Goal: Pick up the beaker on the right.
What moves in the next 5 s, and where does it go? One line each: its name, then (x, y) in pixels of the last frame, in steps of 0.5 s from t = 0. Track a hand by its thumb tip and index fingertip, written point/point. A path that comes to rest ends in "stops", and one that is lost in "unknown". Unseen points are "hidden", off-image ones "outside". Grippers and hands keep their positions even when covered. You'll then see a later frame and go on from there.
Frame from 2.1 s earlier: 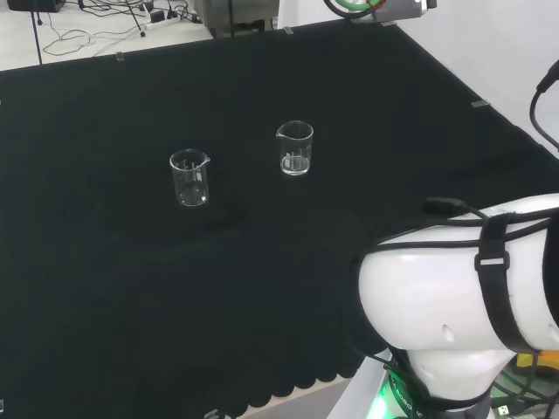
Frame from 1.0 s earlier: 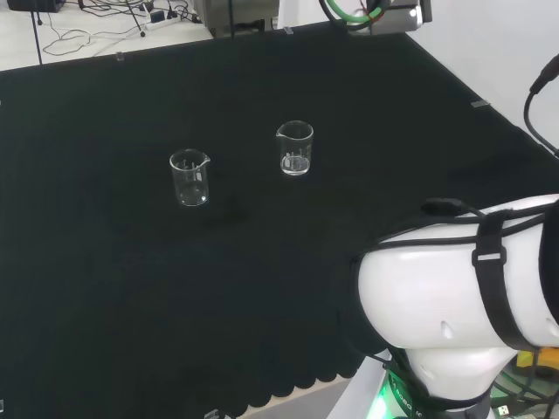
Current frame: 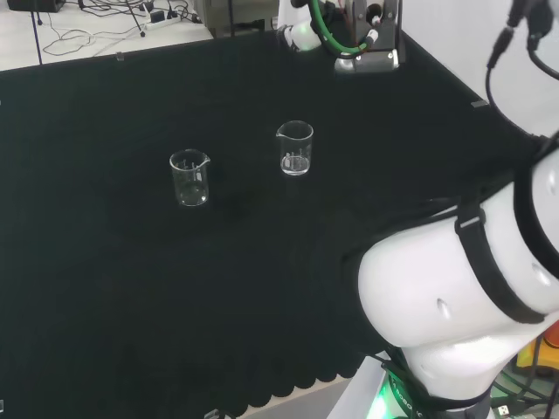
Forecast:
robot hand: (279, 37)/(293, 2) (283, 59)/(296, 25) (289, 74)/(302, 41) (300, 82)/(312, 45) (303, 110)/(310, 71) (304, 127)/(306, 88) (303, 138)/(302, 98) (301, 143)/(299, 102) (299, 148)/(297, 106) (298, 151)/(296, 110) (296, 153)/(295, 112)

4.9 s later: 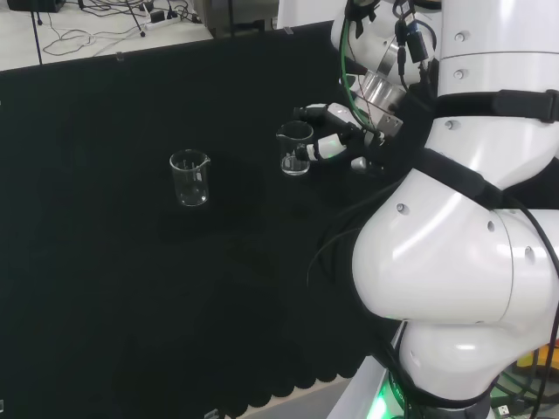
glass beaker with clear liquid: (295, 148) (295, 148) (295, 148) (295, 148) (295, 148) (294, 148) (294, 147) (294, 147) (293, 145) (293, 143) (290, 137)
robot hand: (297, 153)/(295, 112) (294, 153)/(293, 112) (291, 154)/(290, 113) (290, 156)/(289, 115) (288, 156)/(287, 115) (286, 156)/(285, 115) (285, 156)/(284, 116) (284, 155)/(282, 119) (281, 153)/(280, 122) (279, 148)/(280, 122) (276, 143)/(277, 116)

